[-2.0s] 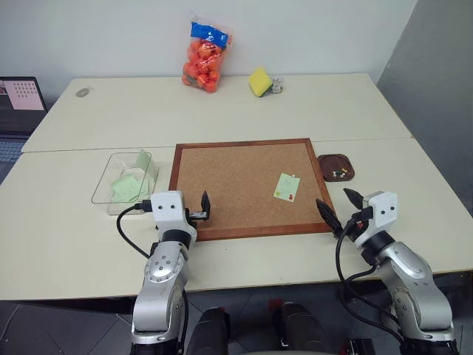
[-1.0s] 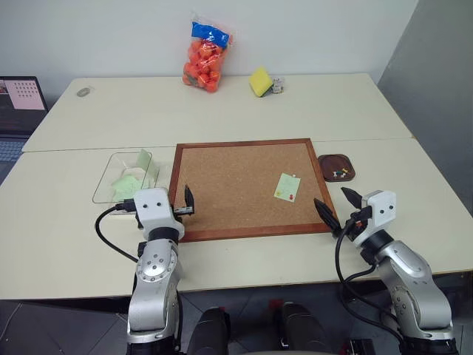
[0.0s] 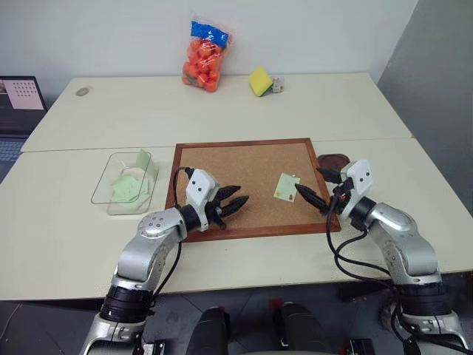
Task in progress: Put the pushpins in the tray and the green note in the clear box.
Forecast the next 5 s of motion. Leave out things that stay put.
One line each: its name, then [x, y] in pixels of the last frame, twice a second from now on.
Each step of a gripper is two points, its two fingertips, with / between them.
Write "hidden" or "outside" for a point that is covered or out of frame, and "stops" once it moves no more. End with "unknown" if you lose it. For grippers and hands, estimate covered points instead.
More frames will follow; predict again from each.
left gripper: [241, 187]/[249, 196] [245, 201]/[246, 203] [249, 200]/[251, 202] [249, 199]/[251, 201] stops
right gripper: [295, 184]/[316, 168] [282, 181]/[302, 165] [281, 178]/[301, 164] [284, 176]/[297, 167] [292, 173]/[293, 171] [292, 168]/[293, 166] [292, 162]/[293, 160] [308, 158]/[310, 156] [333, 155]/[336, 152] [316, 168]/[327, 159] [297, 183]/[315, 166]

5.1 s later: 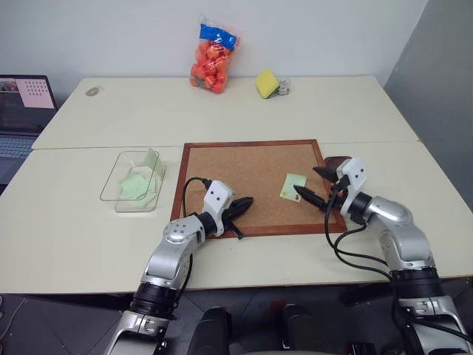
right gripper: [293, 186]/[313, 168] [282, 203]/[298, 185] [285, 201]/[296, 189] [288, 194]/[293, 188] [290, 188]/[293, 184] [291, 183]/[293, 180] [313, 167]/[314, 165] [336, 155]/[338, 153] [334, 157]/[336, 155] [334, 157]/[335, 155] [338, 157]/[340, 155]

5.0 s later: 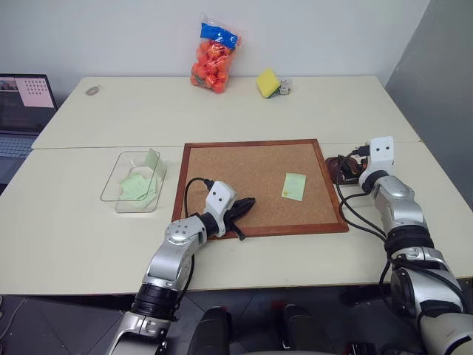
left gripper: [254, 197]/[256, 200] [254, 197]/[256, 200] [254, 197]/[256, 200] [255, 197]/[256, 200] [255, 197]/[256, 200] [255, 197]/[256, 200] [255, 197]/[256, 200] [255, 197]/[256, 200] [255, 197]/[256, 200] [255, 197]/[256, 200] [266, 192]/[272, 202]
right gripper: [338, 157]/[340, 155] [335, 164]/[342, 159] [337, 160]/[353, 152] [341, 147]/[368, 140] [297, 180]/[318, 164] [276, 199]/[294, 181] [277, 197]/[287, 185] [280, 193]/[283, 188] [283, 183]/[284, 180] stops

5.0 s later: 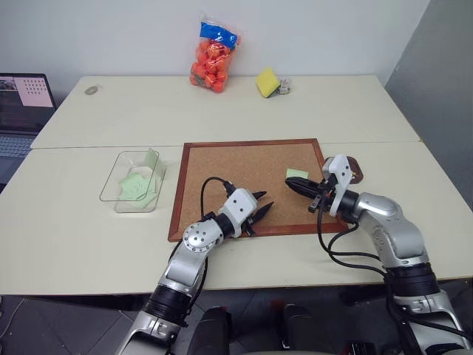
green paper note: [296, 180] [297, 185] [290, 190] [286, 194] [283, 193] [282, 191] [281, 188] [274, 190] [270, 194] stops
left gripper: [267, 192]/[273, 202] [267, 179]/[278, 205] [277, 181]/[282, 214] [283, 189]/[285, 213] [284, 193]/[286, 203] [284, 191]/[284, 197] [283, 188]/[283, 191] [280, 189]/[280, 192] [276, 194]/[277, 196] [271, 197]/[272, 199] [270, 196]/[271, 197]
right gripper: [285, 181]/[286, 178] [286, 188]/[288, 185] [281, 196]/[282, 193] [276, 199]/[277, 196] [274, 196]/[275, 193] [275, 189]/[276, 186] [276, 182]/[277, 179] [289, 167]/[290, 165] [310, 159]/[312, 157] [323, 160]/[325, 158] [325, 160]/[327, 158]

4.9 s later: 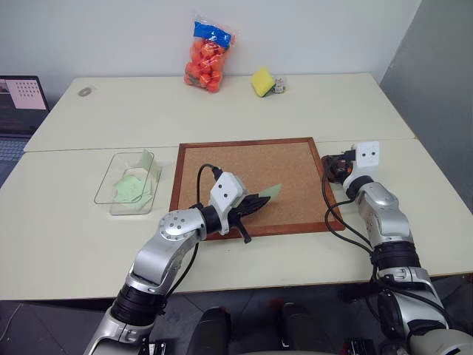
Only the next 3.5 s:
green paper note: [268, 195] [269, 194] [268, 196] [268, 195] [243, 176] [195, 175] [146, 174] [129, 180]
left gripper: [270, 196]/[271, 197] [271, 195]/[272, 197] [271, 197]/[271, 199] [270, 196]/[271, 197] [246, 176]/[248, 177] [186, 170]/[197, 169] [126, 165]/[147, 161] [93, 164]/[129, 158]
right gripper: [324, 160]/[327, 158] [325, 160]/[327, 158] [324, 166]/[340, 157] [325, 163]/[347, 153] [293, 178]/[324, 164] [277, 183]/[304, 164] [261, 187]/[284, 164] [256, 189]/[277, 163]

